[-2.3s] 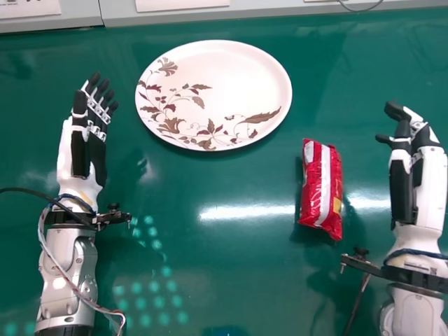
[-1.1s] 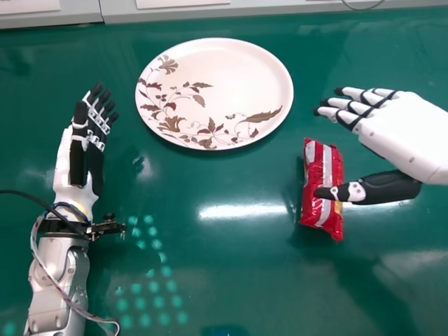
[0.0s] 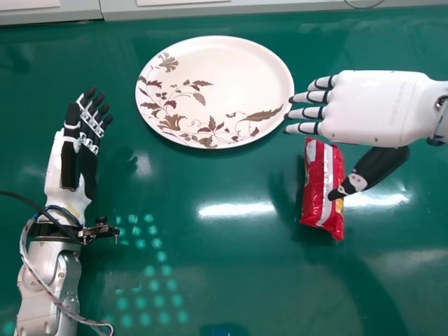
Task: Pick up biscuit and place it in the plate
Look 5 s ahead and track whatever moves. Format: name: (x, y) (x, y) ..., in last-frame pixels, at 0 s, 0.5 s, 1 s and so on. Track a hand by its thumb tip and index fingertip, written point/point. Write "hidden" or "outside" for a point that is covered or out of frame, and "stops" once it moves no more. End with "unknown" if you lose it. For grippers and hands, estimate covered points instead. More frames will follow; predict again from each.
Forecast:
left robot hand: (74, 104)/(93, 88) (70, 104)/(91, 88) (67, 103)/(88, 88) (65, 102)/(86, 86) (65, 103)/(85, 87) (64, 103)/(84, 87) (61, 101)/(83, 84) (60, 98)/(82, 80) (56, 97)/(79, 77) (53, 95)/(76, 76) (46, 91)/(70, 73)
right robot hand: (330, 197)/(284, 130) (344, 203)/(299, 145) (354, 208)/(308, 159) (343, 211)/(300, 166) (329, 208)/(291, 167) (323, 212)/(287, 172) (330, 222)/(292, 175) (340, 232)/(299, 178) (329, 224)/(295, 176) (312, 218)/(293, 176) (292, 206)/(291, 174)

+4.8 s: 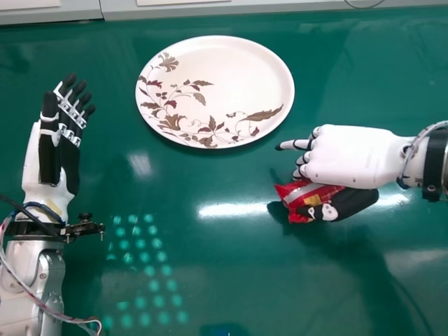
red biscuit packet: (326, 188) (318, 183) (317, 152) (290, 105) (252, 69) (226, 59) (219, 66) (221, 86) stops
left robot hand: (50, 94)/(73, 76) (41, 87)/(66, 69) (43, 87)/(68, 69) (53, 89)/(78, 71) (64, 92)/(87, 73) (67, 92)/(89, 72) (65, 93)/(87, 72) (64, 93)/(87, 73) (75, 94)/(96, 79) (102, 97)/(120, 81) (116, 91)/(133, 75)
right robot hand: (298, 211)/(295, 177) (283, 200)/(284, 169) (279, 164)/(286, 130) (250, 113)/(262, 75) (213, 70)/(227, 34) (192, 53)/(209, 24) (190, 60)/(206, 34) (199, 72)/(213, 19) (278, 15)/(288, 3) (364, 17)/(340, 12) (411, 52)/(375, 42)

